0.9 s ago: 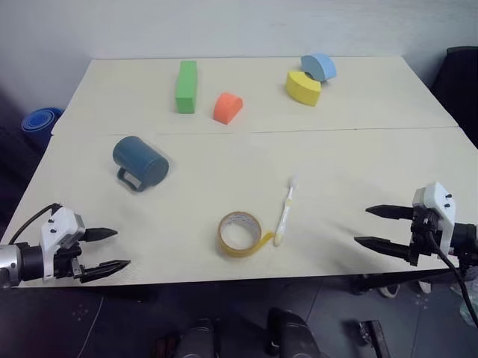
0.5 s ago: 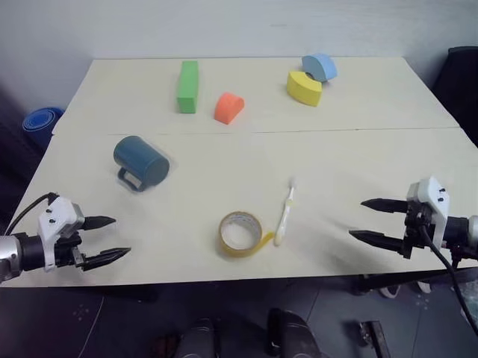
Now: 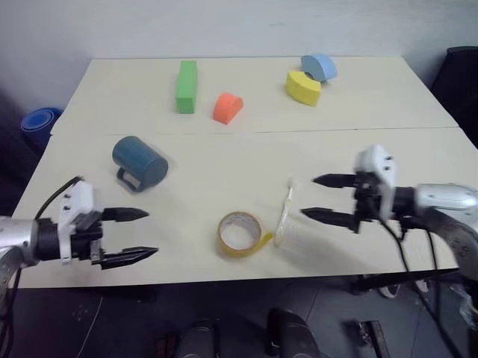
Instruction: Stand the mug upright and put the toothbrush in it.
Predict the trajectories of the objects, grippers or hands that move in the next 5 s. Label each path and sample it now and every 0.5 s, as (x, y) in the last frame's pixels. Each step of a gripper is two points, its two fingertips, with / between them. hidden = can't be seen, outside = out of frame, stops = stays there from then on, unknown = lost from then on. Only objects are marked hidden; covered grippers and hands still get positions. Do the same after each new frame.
yellow tape roll: (240, 234) (240, 234) (247, 239) (397, 204) (420, 234) stops
dark blue mug: (140, 163) (140, 163) (140, 163) (140, 163) (140, 163) (140, 163) (145, 160) (149, 158) (184, 153) (242, 145) (253, 154)
left gripper: (149, 214)/(159, 249) (178, 212)/(177, 255) (183, 203)/(182, 245) (204, 186)/(204, 227) (229, 181)/(227, 223) (178, 152)/(202, 171) (160, 160)/(174, 172) (142, 167)/(146, 174) (168, 153)/(170, 158) (220, 124)/(222, 129) (215, 130)/(222, 137)
right gripper: (312, 181)/(300, 211) (246, 204)/(240, 222) (243, 219)/(240, 225) (400, 192)/(396, 195) (412, 215)/(409, 219) (367, 134)/(350, 157) (330, 150)/(318, 181) (293, 165)/(286, 204) (302, 169)/(290, 203) (329, 174)/(307, 199) (333, 181)/(309, 203)

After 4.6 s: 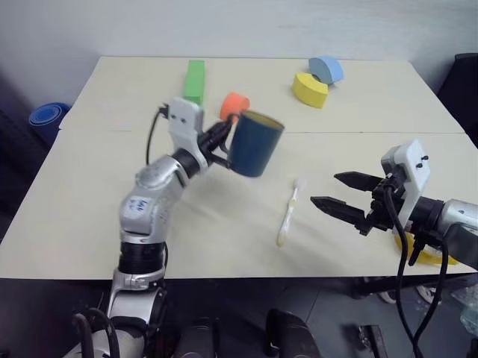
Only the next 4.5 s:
dark blue mug: (253, 143) (253, 156) (252, 169) (252, 177) stops
white and yellow toothbrush: (285, 212) (285, 212) (285, 212) (285, 212) (285, 212) (286, 210) (304, 169) (298, 123) (262, 143) (240, 155)
left gripper: (231, 119)/(232, 123) (212, 132)/(220, 141) (192, 146)/(208, 159) (191, 157)/(200, 181) (226, 188)/(215, 226) (227, 185)/(216, 222) (216, 175)/(209, 210) (202, 156)/(201, 190) (191, 146)/(194, 177) (186, 141)/(191, 169)
right gripper: (334, 175)/(310, 198) (333, 182)/(309, 204) (332, 188)/(308, 209) (323, 193)/(300, 206) (298, 198)/(284, 205) (290, 202)/(281, 206) (304, 164)/(297, 167) (302, 112)/(290, 116) (273, 116)/(250, 126) (261, 118)/(230, 133)

